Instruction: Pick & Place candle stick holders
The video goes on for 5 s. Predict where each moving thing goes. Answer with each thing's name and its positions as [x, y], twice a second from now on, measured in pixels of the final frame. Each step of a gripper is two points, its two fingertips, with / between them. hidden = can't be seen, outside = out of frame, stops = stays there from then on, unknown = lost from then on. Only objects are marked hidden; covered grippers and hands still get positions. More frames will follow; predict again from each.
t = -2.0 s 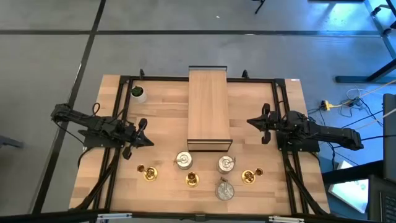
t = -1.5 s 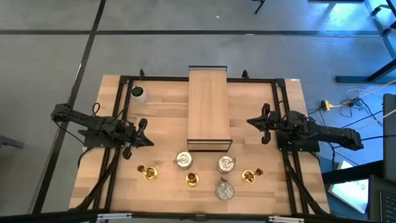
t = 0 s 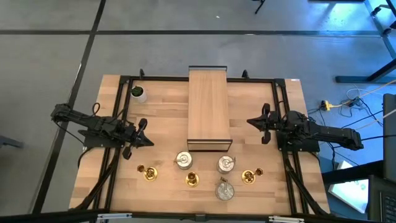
robot's left gripper: [154, 145]/[154, 145] [154, 145]/[154, 145] [152, 128]/[152, 128] [145, 102]/[145, 102] [151, 108]/[151, 108] [149, 104]/[149, 104] [150, 105]/[150, 105] stops
robot's right gripper: [247, 121]/[247, 121] [254, 116]/[254, 116] [276, 94]/[275, 94] [284, 100]/[284, 100] [286, 96]/[285, 96] [263, 113]/[263, 113] [291, 114]/[291, 114] [254, 126]/[254, 126] [263, 135]/[263, 135] [275, 156]/[275, 156] [276, 188]/[276, 187]

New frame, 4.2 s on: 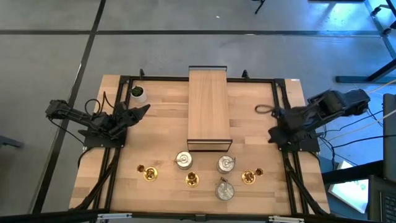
tall gold candlestick holder: [251, 176] [251, 176] [251, 176] [249, 175] [247, 173] [246, 172] [245, 172] [244, 170] [242, 169] stops
robot's right gripper: [270, 144]/[270, 143] [275, 169]/[275, 169] [276, 203]/[276, 203] [269, 193]/[271, 192] [253, 189]/[262, 184] [244, 181]/[253, 177] [241, 178]/[250, 175] [239, 171]/[248, 169] [240, 172]/[243, 172] [245, 179]/[249, 177] [243, 185]/[246, 184]

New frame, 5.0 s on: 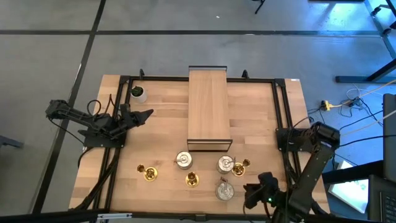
robot's left gripper: [154, 111]/[154, 111] [154, 111]/[154, 111] [153, 108]/[153, 108] [153, 106]/[153, 106] [157, 104]/[157, 104] [165, 108]/[165, 108] [166, 109]/[166, 109] stops
robot's right gripper: [244, 186]/[246, 184] [241, 188]/[243, 187] [248, 186]/[250, 183] [264, 170]/[264, 166] [264, 166]/[264, 164] [262, 165]/[264, 159] [254, 169]/[256, 159] [248, 171]/[250, 160] [243, 173]/[245, 164] [240, 170]/[241, 162] [240, 167]/[241, 164]

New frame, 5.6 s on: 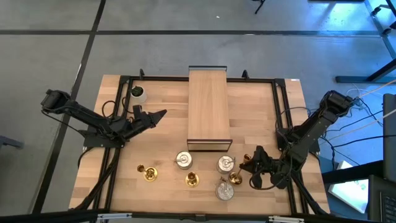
tall gold candlestick holder: [239, 171] [240, 161] [241, 151] [242, 143] [246, 142] hidden [239, 119] [243, 106] [239, 95] [229, 93] [220, 91]
robot's left gripper: [167, 111]/[167, 111] [167, 110]/[167, 110] [166, 109]/[166, 109] [169, 112]/[169, 112] [170, 114]/[170, 114] [172, 119]/[172, 119] [171, 114]/[171, 114] [186, 103]/[186, 103] [210, 92]/[210, 93] [218, 90]/[220, 95] [216, 87]/[218, 92]
robot's right gripper: [240, 167]/[240, 166] [245, 163]/[246, 162] [249, 143]/[250, 143] [238, 140]/[238, 139] [242, 142]/[242, 142] [254, 134]/[255, 133] [242, 119]/[243, 119] [244, 98]/[245, 97] [237, 92]/[238, 91] [230, 83]/[230, 83] [219, 85]/[219, 85]

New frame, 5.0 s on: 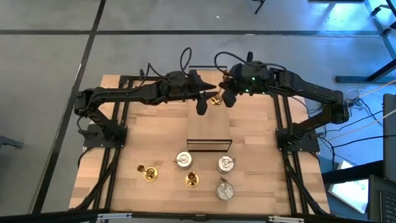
tall gold candlestick holder: [220, 91] [219, 91] [218, 92] [216, 87] [213, 79] [210, 71] [208, 62] [210, 65] stops
robot's left gripper: [216, 87]/[218, 92] [217, 87]/[218, 92] [219, 91]/[221, 95] [220, 92]/[220, 93] [218, 89]/[219, 89] [211, 71]/[211, 72] [212, 65]/[212, 65] [210, 65]/[210, 65] [214, 63]/[214, 63] stops
robot's right gripper: [219, 85]/[219, 85] [217, 85]/[217, 84] [216, 87]/[216, 86] [216, 87]/[217, 87] [216, 88]/[218, 85] [217, 97]/[222, 89] [219, 109]/[218, 100] [228, 106]/[225, 100] [228, 107]/[226, 101] [228, 108]/[226, 102] [228, 110]/[226, 104]

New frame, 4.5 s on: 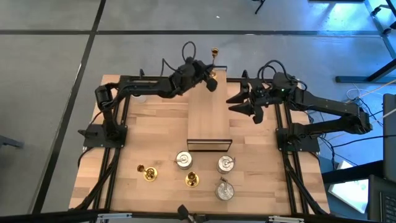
robot's left gripper: [213, 64]/[214, 64] [212, 62]/[212, 62] [209, 68]/[210, 68] [211, 71]/[211, 71] [211, 71]/[212, 72] [211, 71]/[213, 73] [207, 66]/[211, 69] [203, 74]/[207, 77] [205, 90]/[207, 93] [206, 111]/[206, 113] [202, 120]/[200, 123]
robot's right gripper: [228, 108]/[226, 102] [228, 110]/[226, 104] [228, 110]/[226, 104] [227, 109]/[226, 103] [227, 109]/[226, 103] [227, 109]/[226, 103] [228, 110]/[226, 103] [228, 110]/[226, 104] [228, 114]/[226, 108] [229, 125]/[227, 118] [229, 130]/[226, 123]

